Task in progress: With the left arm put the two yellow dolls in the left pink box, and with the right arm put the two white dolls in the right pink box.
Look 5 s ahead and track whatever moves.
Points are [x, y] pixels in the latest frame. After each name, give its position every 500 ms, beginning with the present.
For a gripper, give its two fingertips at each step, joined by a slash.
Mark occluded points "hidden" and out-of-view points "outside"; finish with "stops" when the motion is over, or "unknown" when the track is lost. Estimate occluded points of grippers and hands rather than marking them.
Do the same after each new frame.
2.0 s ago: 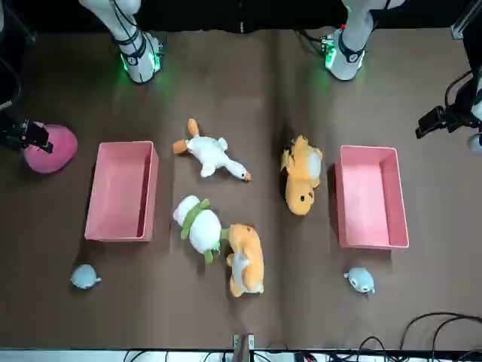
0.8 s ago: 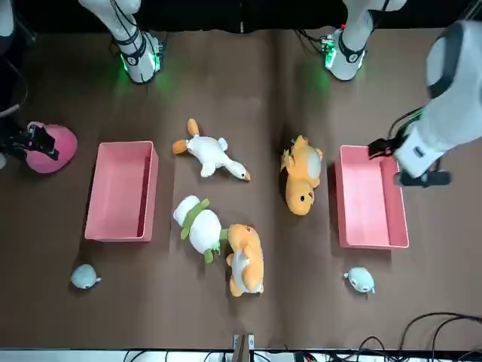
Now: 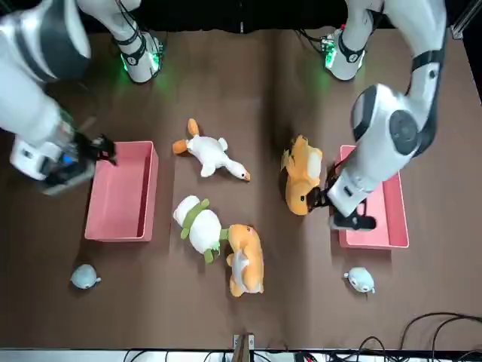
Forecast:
white and green turtle plush: [200, 225] [200, 225] [200, 225] [200, 227] [201, 227] [184, 214] [156, 194] [128, 173] stops
yellow hamster plush: [246, 259] [246, 259] [246, 259] [246, 263] [247, 266] [258, 260] [277, 248] [295, 236] [343, 212] [369, 199] [374, 189]
left gripper: [115, 164]/[113, 145] [175, 193]/[181, 176] [195, 215]/[208, 196] [192, 219]/[205, 201] [191, 218]/[202, 203] [173, 205]/[183, 191] [143, 186]/[152, 171] [113, 166]/[121, 151] [110, 167]/[118, 153] [114, 170]/[122, 156] [110, 167]/[119, 147]
right gripper: [310, 211]/[308, 193] [265, 227]/[265, 211] [248, 237]/[249, 218] [242, 242]/[244, 223] [246, 244]/[245, 228] [257, 239]/[255, 224] [273, 229]/[271, 215] [289, 219]/[287, 205] [340, 196]/[336, 183] [371, 193]/[369, 181] [370, 196]/[367, 183]

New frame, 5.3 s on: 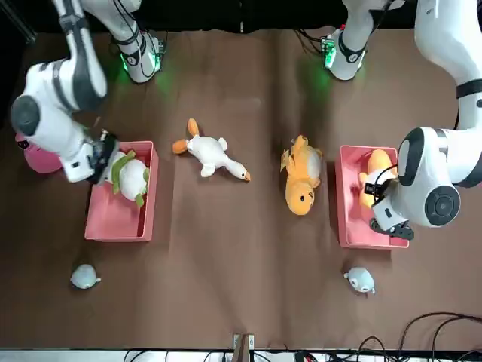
yellow hamster plush: [377, 183] [370, 188] [368, 189] [368, 189] [368, 189] [368, 189] [372, 190] [375, 191] [377, 192] stops
white goose plush: [210, 153] [210, 153] [210, 153] [212, 154] [202, 159] [159, 176] [124, 190] [119, 195] stops
yellow dinosaur plush: [302, 175] [302, 175] [302, 175] [303, 175] [307, 173] [322, 163] [359, 164] [373, 170] [369, 179] [363, 183] [362, 186]
left gripper: [107, 164]/[117, 142] [173, 155]/[186, 127] [202, 159]/[219, 130] [207, 161]/[221, 138] [199, 161]/[212, 141] [152, 171]/[164, 152] [113, 184]/[123, 166] [109, 193]/[119, 177] [115, 201]/[125, 185] [110, 198]/[123, 175] [91, 172]/[105, 151]
right gripper: [369, 198]/[365, 184] [313, 190]/[310, 175] [294, 203]/[291, 186] [294, 204]/[291, 193] [301, 202]/[299, 191] [319, 191]/[316, 180] [355, 192]/[353, 182] [365, 203]/[363, 193] [362, 212]/[360, 202] [359, 215]/[356, 204] [357, 219]/[355, 207]

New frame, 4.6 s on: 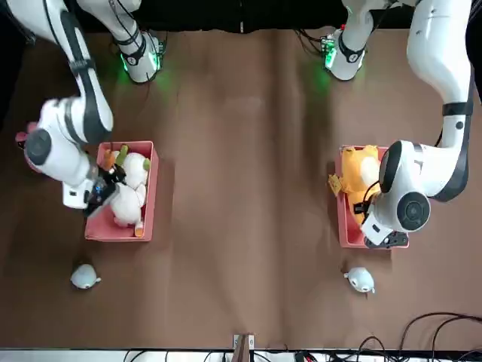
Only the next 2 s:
left gripper: [109, 198]/[122, 172] [90, 167]/[102, 147] [82, 142]/[86, 127] [70, 138]/[68, 122] [67, 149]/[65, 133]
right gripper: [358, 216]/[355, 204] [362, 213]/[360, 200] [390, 176]/[388, 164] [411, 131]/[411, 114] [417, 117]/[418, 100]

